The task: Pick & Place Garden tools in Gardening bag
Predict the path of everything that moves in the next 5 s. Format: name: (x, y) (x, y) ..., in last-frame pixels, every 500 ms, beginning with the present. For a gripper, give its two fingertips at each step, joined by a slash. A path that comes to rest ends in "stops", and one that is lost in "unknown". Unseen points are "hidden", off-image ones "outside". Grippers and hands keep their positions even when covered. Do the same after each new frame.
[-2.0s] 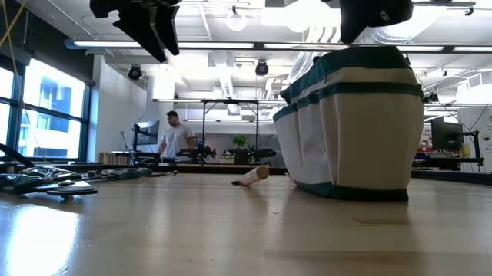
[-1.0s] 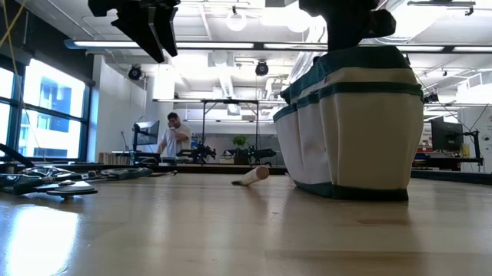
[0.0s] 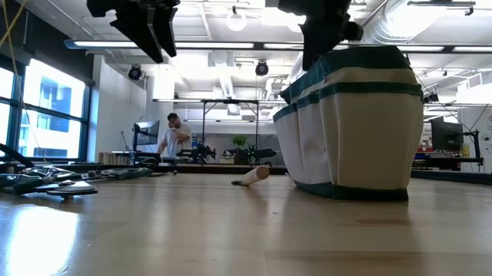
red gardening glove: hidden hidden hidden hidden hidden hidden hidden hidden hidden (312, 49) (326, 46)
robot's left gripper: (173, 56)/(162, 62) (178, 54)/(164, 61) (180, 53)/(166, 60) (185, 53)/(171, 58) (186, 61)/(172, 67) (186, 81)/(169, 92) stops
robot's right gripper: (302, 86)/(302, 86) (317, 82)/(318, 83) (311, 104)/(319, 105) (310, 139)/(324, 141) (307, 158)/(321, 158) (313, 180)/(327, 178) (317, 186)/(322, 185) (321, 169)/(321, 169) (314, 117)/(314, 117) (312, 13)/(313, 13) (332, 18)/(332, 18)

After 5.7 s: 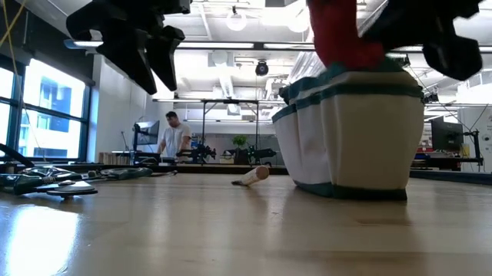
cream and green gardening bag: (350, 129) (353, 129) (352, 130) (353, 125) (352, 126) (352, 126) (352, 126) (352, 126) (352, 126) (355, 129) (363, 131)
red gardening glove: (344, 42) (343, 54) (334, 66) (331, 53) (329, 55) (328, 57) (327, 58) (327, 59) (326, 61) (329, 76) (338, 81)
robot's left gripper: (174, 90)/(156, 93) (191, 80)/(174, 84) (197, 77)/(180, 82) (201, 74)/(184, 79) (202, 73)/(185, 78) stops
robot's right gripper: (350, 82)/(350, 82) (352, 86)/(352, 87) (353, 105)/(353, 106) (353, 95)/(357, 101) (359, 91)/(368, 107) (356, 31)/(360, 45) outside outside (306, 48)/(306, 49) (317, 82)/(317, 82) (343, 100)/(343, 100)

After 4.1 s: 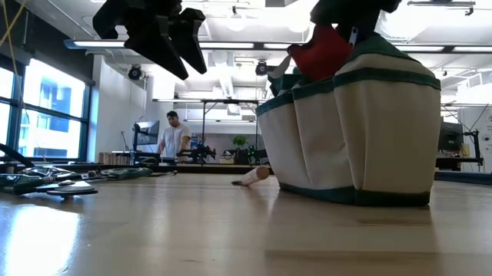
cream and green gardening bag: (352, 126) (355, 130) (365, 131) (374, 133) (374, 133) (374, 133) (374, 133) (400, 134) (419, 136) stops
red gardening glove: (326, 61) (329, 79) (340, 80) (351, 77) (351, 77) (351, 77) (353, 78) (387, 82) (413, 85) (414, 84) (421, 84)
robot's left gripper: (204, 72)/(187, 77) (204, 72)/(187, 77) (204, 72)/(187, 77) (203, 73)/(186, 78) (197, 77)/(178, 82) (194, 79)/(176, 84) (193, 79)/(174, 84) (192, 80)/(173, 84) (192, 80)/(173, 84) (189, 82)/(169, 86) (182, 86)/(163, 89)
robot's right gripper: (305, 46)/(305, 46) (318, 83)/(318, 83) (346, 101)/(346, 102) (364, 70)/(364, 70) (321, 29)/(321, 29) (308, 79)/(308, 79) (332, 87)/(332, 87) (363, 96)/(363, 96) (393, 95)/(393, 95) (393, 88)/(393, 88) (414, 90)/(414, 90)

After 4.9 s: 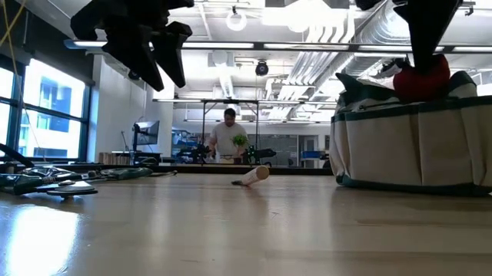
cream and green gardening bag: (418, 136) (418, 136) (418, 136) (418, 136) (417, 136) (414, 136) (407, 138) (394, 140) stops
red gardening glove: (421, 84) (420, 84) (419, 84) (419, 85) (416, 86) (412, 86) (402, 89) (389, 93) (388, 94) (393, 95) (393, 97)
robot's left gripper: (182, 86)/(163, 89) (176, 88)/(156, 90) (172, 90)/(152, 92) (181, 86)/(161, 88) (176, 88)/(154, 88) (173, 89)/(151, 89) stops
robot's right gripper: (411, 90)/(411, 90) (402, 78)/(403, 78) (401, 62)/(401, 62) (435, 86)/(435, 86) (406, 90)/(406, 90) (404, 100)/(404, 100) (392, 102)/(392, 102) (363, 110)/(363, 110) (385, 107)/(386, 107) (381, 109)/(382, 109) (410, 102)/(414, 102)

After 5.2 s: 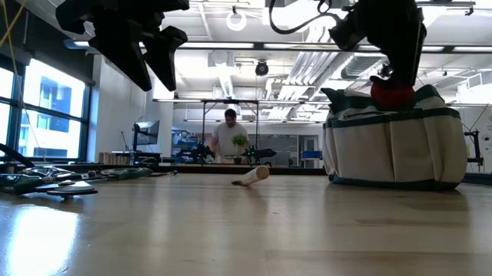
cream and green gardening bag: (394, 140) (394, 140) (394, 140) (398, 140) (401, 140) (394, 138) (387, 138) stops
red gardening glove: (393, 99) (393, 99) (394, 96) (395, 98) (391, 99) (374, 95) (371, 95) (371, 96) (371, 96) (368, 98) (373, 93)
robot's right gripper: (400, 106)/(403, 105) (404, 105)/(409, 105) (428, 119)/(431, 116) (428, 131)/(431, 129) (421, 132)/(423, 132) (383, 111)/(388, 117) (356, 90)/(362, 100) (378, 103)/(386, 108) (369, 102)/(377, 108) (366, 115)/(373, 119) (371, 117)/(371, 117)

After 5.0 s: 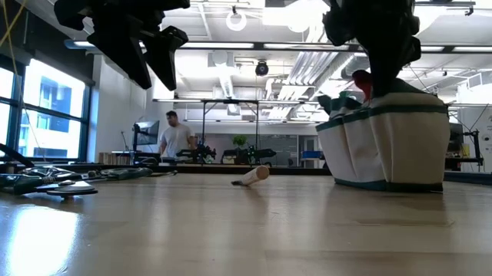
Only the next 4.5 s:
cream and green gardening bag: (384, 138) (386, 130) (381, 125) (364, 127) (349, 131) (349, 131) (349, 131) (354, 131) (360, 131) (360, 131)
red gardening glove: (373, 93) (396, 81) (392, 72) (364, 76) (337, 84) stops
robot's left gripper: (173, 89)/(150, 87) (173, 89)/(150, 87) (181, 85)/(160, 84) (181, 85)/(160, 84) (181, 85)/(159, 84) (198, 76)/(177, 81) (197, 77)/(176, 82) (197, 77)/(175, 82) (188, 92)/(165, 98) (192, 90)/(170, 97)
robot's right gripper: (371, 117)/(371, 117) (369, 104)/(369, 104) (365, 97)/(365, 97) (332, 85)/(331, 87) (288, 53)/(287, 62) (341, 93)/(346, 95) (355, 105)/(362, 108) (372, 107)/(382, 109) (396, 101)/(401, 104) (367, 102)/(368, 102)

